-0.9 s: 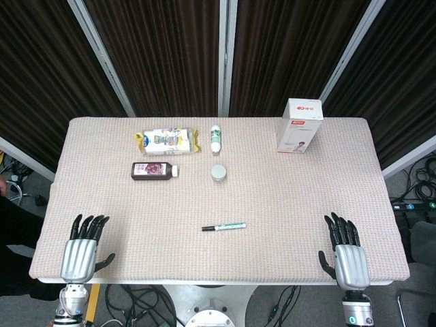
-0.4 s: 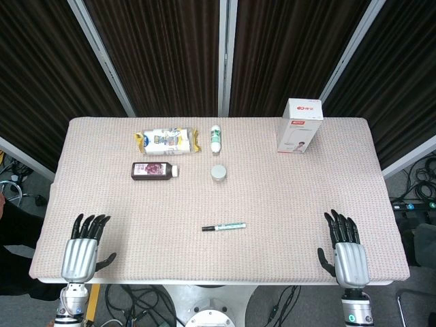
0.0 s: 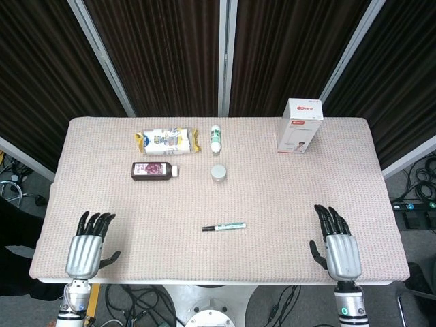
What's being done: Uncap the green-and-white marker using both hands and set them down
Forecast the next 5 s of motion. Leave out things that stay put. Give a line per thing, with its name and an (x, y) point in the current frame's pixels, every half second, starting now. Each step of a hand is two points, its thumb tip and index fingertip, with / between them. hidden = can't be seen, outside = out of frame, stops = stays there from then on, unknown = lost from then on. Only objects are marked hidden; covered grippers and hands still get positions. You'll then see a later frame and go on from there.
green-and-white marker: (226, 227) (226, 227) (226, 227) (226, 227) (226, 227) (226, 227) (226, 227) (227, 228) (228, 221) (236, 194) (226, 186)
black marker cap: (208, 229) (208, 229) (208, 229) (208, 229) (208, 229) (208, 229) (208, 229) (208, 231) (210, 223) (216, 195) (206, 186)
left robot hand: (119, 252)/(115, 215) (119, 255)/(113, 217) (117, 255)/(112, 219) (118, 257)/(113, 219) (120, 257)/(114, 219) (119, 257)/(114, 220) (118, 257)/(113, 220) (117, 257)/(111, 220) (116, 253)/(110, 217) (127, 234)/(124, 197) (146, 211)/(146, 176)
right robot hand: (311, 241)/(315, 206) (275, 229)/(268, 221) (243, 227)/(238, 218) (239, 229)/(233, 217) (236, 229)/(231, 217) (234, 230)/(229, 219) (233, 230)/(229, 222) (233, 230)/(230, 222) (236, 223)/(232, 215) (246, 196)/(242, 187) (236, 188)/(232, 179)

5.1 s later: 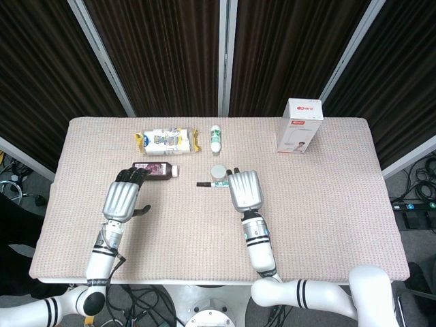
green-and-white marker: (224, 185) (213, 177) (202, 176) (198, 176) (198, 176) (198, 176) (198, 177) (202, 179) (215, 189) (225, 201) (225, 211)
black marker cap: (204, 185) (193, 177) (182, 176) (178, 176) (178, 176) (178, 176) (178, 178) (173, 180) (165, 192) (172, 201) (186, 202)
left robot hand: (149, 206)/(150, 172) (157, 190)/(159, 162) (166, 187)/(167, 163) (172, 184)/(173, 163) (174, 182)/(175, 167) (174, 180)/(175, 170) (175, 180)/(175, 173) (170, 181)/(170, 176) (162, 194)/(161, 188) (165, 203)/(164, 195) (163, 207)/(161, 186)
right robot hand: (234, 187)/(230, 177) (221, 180)/(218, 171) (211, 178)/(207, 170) (206, 178)/(203, 169) (206, 178)/(203, 170) (206, 178)/(203, 170) (206, 179)/(203, 170) (209, 181)/(205, 172) (223, 191)/(220, 182) (232, 202)/(229, 191) (234, 208)/(230, 185)

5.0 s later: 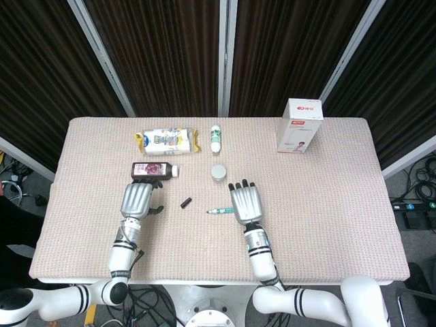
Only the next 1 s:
left robot hand: (163, 207)/(161, 186) (138, 212)/(131, 179) (110, 241)/(99, 209)
right robot hand: (234, 208)/(230, 185) (279, 223)/(275, 184) (302, 249)/(309, 211)

